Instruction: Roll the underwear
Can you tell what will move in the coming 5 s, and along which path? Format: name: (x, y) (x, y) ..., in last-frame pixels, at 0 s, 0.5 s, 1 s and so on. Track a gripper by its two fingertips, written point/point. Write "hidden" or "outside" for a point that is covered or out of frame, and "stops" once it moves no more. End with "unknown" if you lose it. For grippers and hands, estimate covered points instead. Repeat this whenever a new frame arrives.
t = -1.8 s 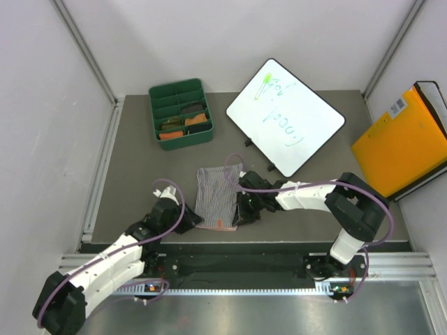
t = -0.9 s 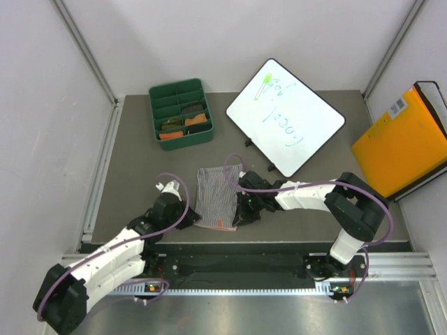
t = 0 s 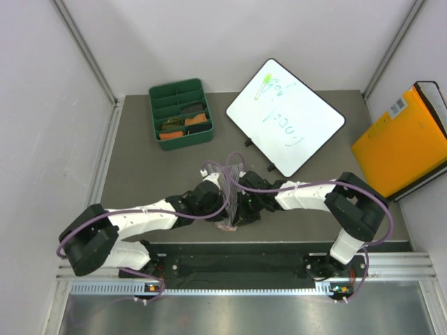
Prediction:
grey striped underwear: (227, 195) (228, 195) (229, 197) (229, 197) (229, 197) (230, 197) (232, 199) (235, 201) stops
robot's left gripper: (227, 215)/(227, 215) (231, 216)/(231, 216) (229, 220)/(229, 220) (229, 221)/(229, 221) (229, 221)/(229, 221) (228, 221)/(228, 221) (226, 222)/(226, 222) (231, 225)/(231, 225) (232, 224)/(249, 227) (223, 209)/(239, 212) (217, 215)/(223, 215)
robot's right gripper: (235, 225)/(235, 225) (237, 221)/(243, 221) (229, 193)/(240, 193) (215, 182)/(226, 180) (215, 179)/(226, 177) (220, 181)/(223, 180) (224, 175)/(224, 175) (236, 179)/(236, 179) (242, 180)/(242, 180) (233, 175)/(245, 173) (244, 200)/(252, 201)

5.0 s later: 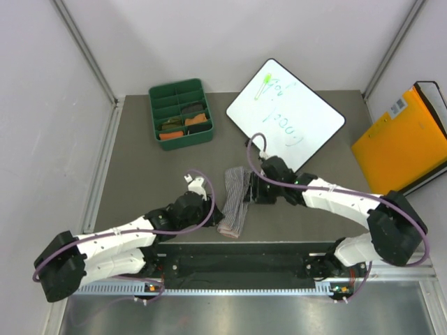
robot's left gripper: (217, 215)/(223, 215) (224, 220)/(228, 220) (228, 222)/(232, 222) (231, 224)/(234, 223) (237, 224)/(237, 224) (238, 228)/(238, 228) (239, 229)/(239, 229) (238, 230)/(241, 231) (219, 211)/(228, 210) (219, 227)/(227, 224) (222, 233)/(227, 231)
robot's right gripper: (244, 200)/(252, 201) (239, 215)/(240, 216) (239, 224)/(240, 224) (239, 225)/(239, 225) (239, 225)/(239, 225) (240, 223)/(245, 224) (237, 219)/(248, 222) (238, 223)/(239, 223) stops

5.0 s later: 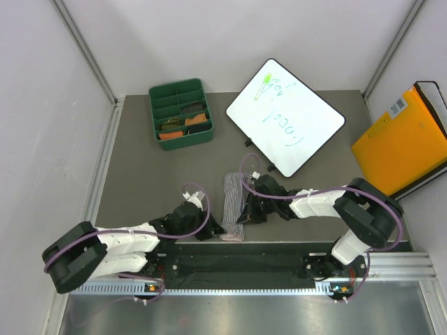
grey striped underwear: (236, 207) (235, 202) (237, 205) (237, 207) (236, 205) (235, 204) (235, 202) (235, 202) (237, 198) stops
robot's left gripper: (224, 232)/(226, 231) (223, 224)/(223, 224) (222, 229)/(222, 229) (221, 230)/(221, 230) (218, 232)/(222, 229) (209, 217)/(216, 213) (210, 214)/(217, 213) (216, 214)/(224, 213) (226, 210)/(226, 210) stops
robot's right gripper: (239, 222)/(239, 222) (239, 217)/(252, 210) (226, 241)/(234, 222) (221, 245)/(228, 226) (223, 237)/(224, 235) (223, 227)/(223, 225) (223, 226)/(224, 225) (224, 225)/(225, 224) (224, 218)/(231, 212) (238, 221)/(250, 216) (236, 214)/(245, 211)

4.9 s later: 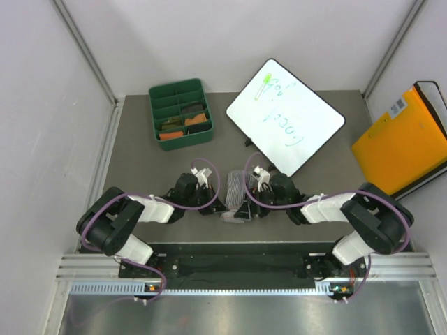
robot's left gripper: (227, 210)/(227, 210) (221, 204)/(231, 202) (227, 208)/(232, 207) (232, 208)/(232, 208) (233, 209)/(233, 209) (233, 209)/(233, 209) (217, 206)/(227, 204) (210, 212)/(220, 212) (221, 210)/(230, 213) (231, 208)/(231, 208) (234, 206)/(234, 206)
robot's right gripper: (235, 214)/(245, 211) (242, 214)/(242, 214) (242, 214)/(242, 214) (240, 209)/(252, 202) (233, 228)/(240, 213) (236, 214)/(238, 210) (233, 216)/(233, 216) (232, 221)/(232, 221) (234, 217)/(234, 217) (237, 209)/(244, 209) (249, 213)/(260, 214)

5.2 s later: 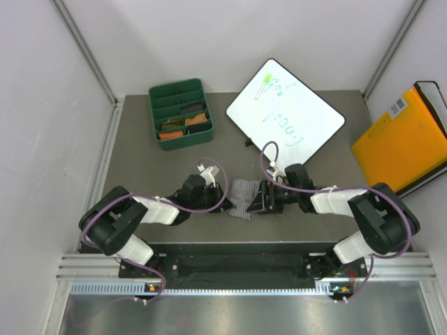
grey striped underwear: (243, 199) (243, 200) (242, 200) (242, 200) (238, 207) (238, 215) (238, 214) (238, 213) (238, 210) (241, 206) (242, 204)
robot's left gripper: (234, 206)/(234, 206) (231, 206)/(234, 206) (227, 206)/(233, 205) (231, 206)/(231, 206) (225, 218)/(225, 218) (222, 222)/(222, 222) (212, 213)/(219, 211) (213, 207)/(220, 208) (226, 213)/(231, 214) (232, 206)/(232, 206) (235, 205)/(235, 205)
robot's right gripper: (247, 210)/(257, 212) (249, 211)/(249, 211) (248, 211)/(248, 211) (247, 203)/(256, 201) (226, 226)/(234, 211) (229, 235)/(235, 220) (229, 226)/(230, 224) (230, 223)/(231, 222) (233, 221)/(233, 222) (235, 211)/(241, 211) (249, 201)/(259, 198)

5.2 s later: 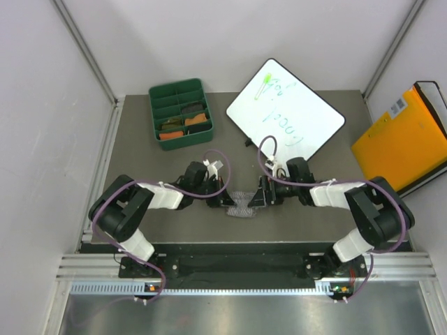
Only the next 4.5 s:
grey striped underwear: (242, 204) (242, 205) (242, 205) (241, 205) (241, 204) (242, 203) (244, 202) (244, 202) (247, 192) (249, 164)
robot's left gripper: (235, 205)/(235, 205) (235, 205)/(235, 205) (226, 198)/(235, 196) (225, 202)/(234, 201) (227, 203)/(235, 202) (235, 198)/(235, 198) (236, 198)/(236, 198) (236, 198)/(236, 198) (225, 188)/(238, 187) (163, 128)/(175, 122)
robot's right gripper: (248, 205)/(258, 204) (244, 207)/(251, 206) (249, 208)/(249, 208) (248, 208)/(248, 208) (246, 208)/(246, 208) (244, 202)/(251, 205) (248, 187)/(258, 187) (240, 199)/(243, 198) (243, 197)/(243, 197) (249, 153)/(249, 153)

